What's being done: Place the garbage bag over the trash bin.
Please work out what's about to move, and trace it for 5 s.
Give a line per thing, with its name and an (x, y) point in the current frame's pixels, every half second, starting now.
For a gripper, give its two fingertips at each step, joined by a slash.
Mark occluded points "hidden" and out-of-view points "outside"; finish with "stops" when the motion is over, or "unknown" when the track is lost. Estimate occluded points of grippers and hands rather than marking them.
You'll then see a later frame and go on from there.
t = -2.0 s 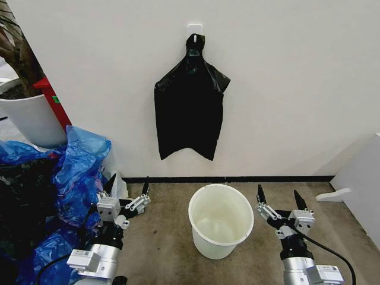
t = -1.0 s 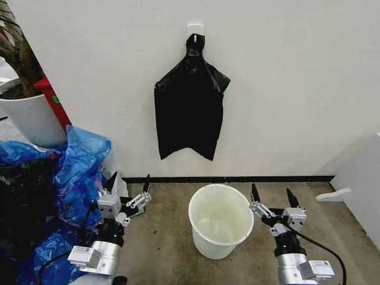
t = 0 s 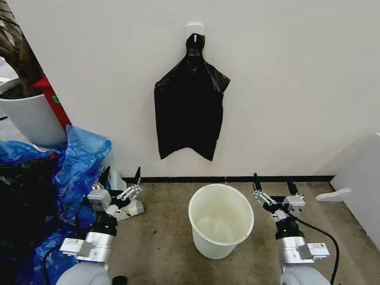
robot's left gripper: (110, 168)/(138, 169) (109, 167)/(138, 168) (107, 168)/(137, 169) (96, 178)/(125, 179) (98, 179)/(127, 179) (102, 169)/(131, 171) (98, 169)/(128, 169) (97, 167)/(128, 168) stops
robot's right gripper: (284, 175)/(257, 175) (283, 173)/(254, 172) (285, 173)/(254, 173) (283, 186)/(255, 185) (274, 172)/(251, 166) (213, 157)/(198, 153) (191, 107)/(182, 89) (197, 89)/(190, 67) (201, 81)/(194, 59) (198, 74)/(192, 50) (191, 66)/(186, 52)

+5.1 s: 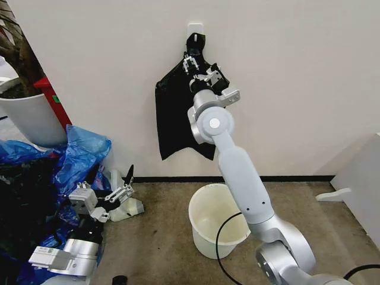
black garbage bag: (191, 104) (191, 105) (191, 106) (191, 111) (190, 113) (190, 112) (191, 109) (192, 112) (192, 116) stops
robot's left gripper: (98, 165)/(130, 167) (99, 165)/(131, 167) (99, 165)/(131, 167) (99, 166)/(131, 167) (103, 167)/(134, 169) (103, 168)/(134, 170) (106, 167)/(136, 170) (109, 163)/(139, 167) stops
robot's right gripper: (190, 63)/(186, 52) (186, 62)/(186, 62) (182, 87)/(182, 87) (187, 121)/(187, 121) (191, 150)/(191, 150) (194, 130)/(194, 130) (193, 125)/(193, 125) (191, 148)/(191, 148) (190, 161)/(190, 160) (192, 169)/(192, 169) (198, 137)/(198, 137)

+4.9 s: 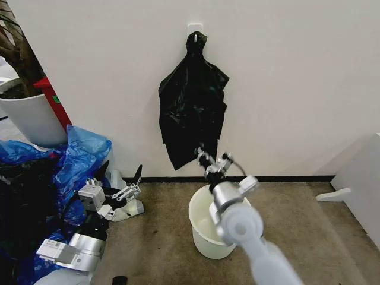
robot's left gripper: (108, 163)/(139, 167) (110, 163)/(141, 168) (112, 160)/(142, 165) (120, 148)/(148, 157) (117, 146)/(146, 154) (117, 153)/(146, 161) (116, 154)/(145, 162) stops
robot's right gripper: (197, 144)/(197, 144) (196, 129)/(196, 129) (192, 138)/(192, 138) (196, 139)/(194, 138) (204, 143)/(193, 139) (219, 106)/(195, 105) (191, 98)/(165, 91) (192, 90)/(172, 84) (194, 96)/(175, 88) (194, 91)/(185, 87) (199, 90)/(199, 90)

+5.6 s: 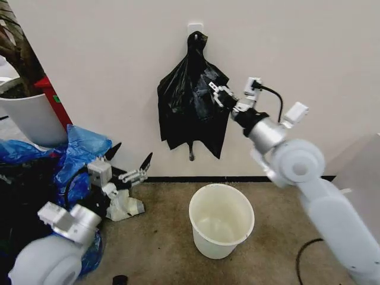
robot's left gripper: (118, 147)/(148, 155) (125, 113)/(152, 124) (139, 103)/(164, 116) (162, 106)/(183, 126) (165, 84)/(186, 105) (181, 95)/(199, 117) (178, 99)/(194, 120) (141, 94)/(163, 113) (130, 90)/(158, 107) (167, 100)/(189, 120) (194, 93)/(211, 115)
robot's right gripper: (206, 78)/(206, 78) (213, 81)/(213, 81) (212, 80)/(212, 80) (214, 79)/(214, 79) (222, 81)/(222, 81) (225, 80)/(225, 80) (232, 77)/(232, 77) (237, 80)/(237, 80) (234, 85)/(234, 85) (231, 87)/(231, 87) (231, 90)/(231, 90)

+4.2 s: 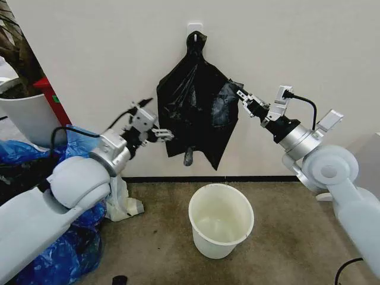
robot's left gripper: (151, 101)/(176, 120) (180, 95)/(200, 116) (196, 91)/(213, 113) (193, 95)/(207, 114) (190, 98)/(195, 104) (161, 91)/(161, 91) (161, 101)/(162, 101) (173, 99)/(188, 106) (171, 101)/(195, 113) (181, 104)/(194, 110) (175, 101)/(176, 101)
robot's right gripper: (233, 85)/(233, 85) (231, 88)/(231, 88) (230, 91)/(230, 91) (233, 90)/(233, 90) (236, 89)/(236, 89) (240, 87)/(240, 87) (235, 89)/(235, 89) (235, 92)/(235, 92) (234, 95)/(234, 95) (238, 96)/(238, 96) (240, 100)/(240, 100)

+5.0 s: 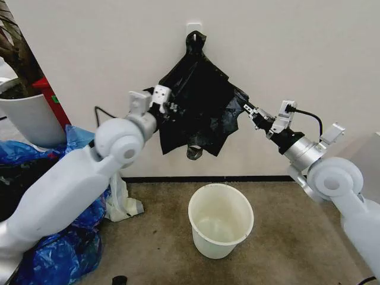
black garbage bag: (199, 110) (206, 150) (213, 160) (232, 159) (224, 166) (234, 162) (240, 164) (234, 181) (229, 191) (226, 198) (225, 213)
robot's left gripper: (175, 101)/(176, 101) (179, 144)/(179, 144) (183, 152)/(183, 152) (205, 149)/(205, 149) (203, 133)/(203, 133) (203, 137)/(203, 137) (224, 138)/(224, 138) (210, 159)/(210, 159) (201, 189)/(202, 189) (193, 198)/(193, 197) (184, 223)/(184, 223)
robot's right gripper: (240, 100)/(240, 100) (241, 106)/(240, 106) (263, 115)/(263, 115) (286, 106)/(286, 106) (292, 104)/(292, 104) (287, 117)/(287, 116) (285, 128)/(285, 128) (274, 154)/(274, 154) (268, 161)/(268, 161) (263, 175)/(263, 175) (259, 217)/(259, 217)

